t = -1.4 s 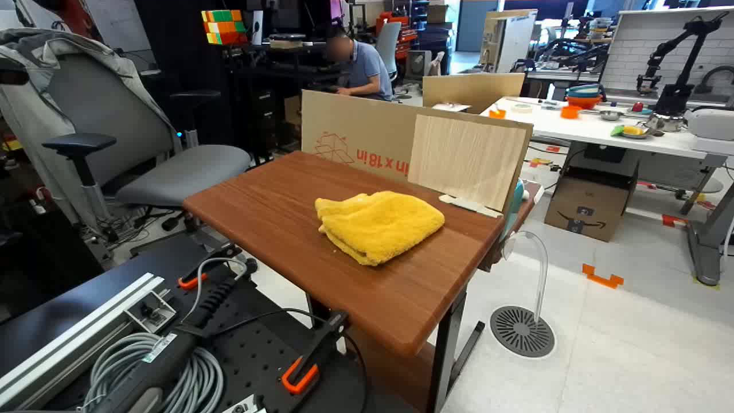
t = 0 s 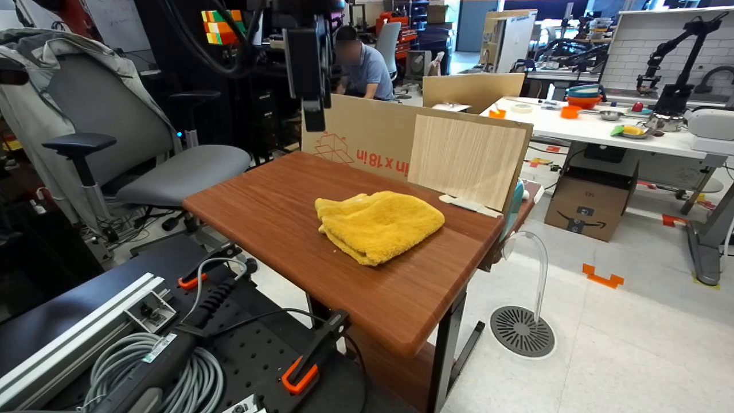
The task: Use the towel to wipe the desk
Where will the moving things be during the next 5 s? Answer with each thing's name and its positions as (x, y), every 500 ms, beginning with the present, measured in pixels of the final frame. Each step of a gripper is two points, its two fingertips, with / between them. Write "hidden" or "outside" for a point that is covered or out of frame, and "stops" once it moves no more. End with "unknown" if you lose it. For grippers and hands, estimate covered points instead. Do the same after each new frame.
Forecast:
yellow towel: (380, 226) (380, 226) (380, 226) (348, 228) (317, 229) (294, 228) (310, 216) (385, 208) (370, 188) (354, 187) (338, 190)
gripper: (319, 131)/(326, 110) (322, 138)/(329, 117) (342, 193)/(355, 172) (391, 237)/(404, 214) (382, 252)/(389, 230) (300, 247)/(301, 225) (321, 231)/(320, 207) (406, 232)/(410, 205) (388, 209)/(393, 187) (347, 197)/(350, 178) (352, 196)/(354, 182)

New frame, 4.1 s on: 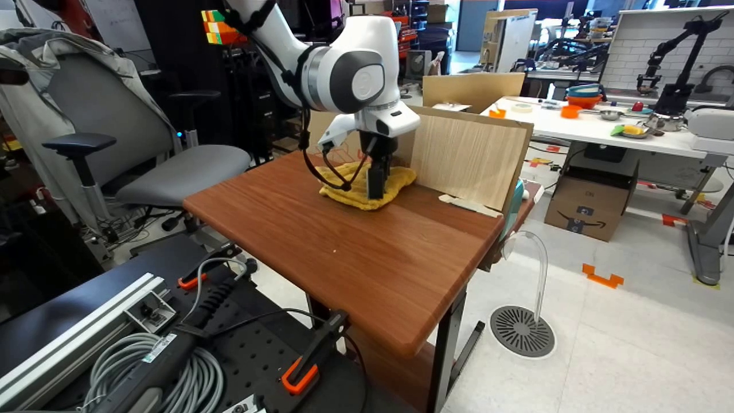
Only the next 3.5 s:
yellow towel: (367, 185) (352, 188) (336, 190) (307, 186) (263, 179) (307, 187) (360, 215) (382, 234)
gripper: (381, 206)/(385, 185) (346, 198)/(349, 181) (352, 197)/(354, 182) (338, 208)/(338, 190) (283, 194)/(276, 175) (328, 201)/(323, 180) (397, 245)/(399, 217) (389, 293)/(403, 258)

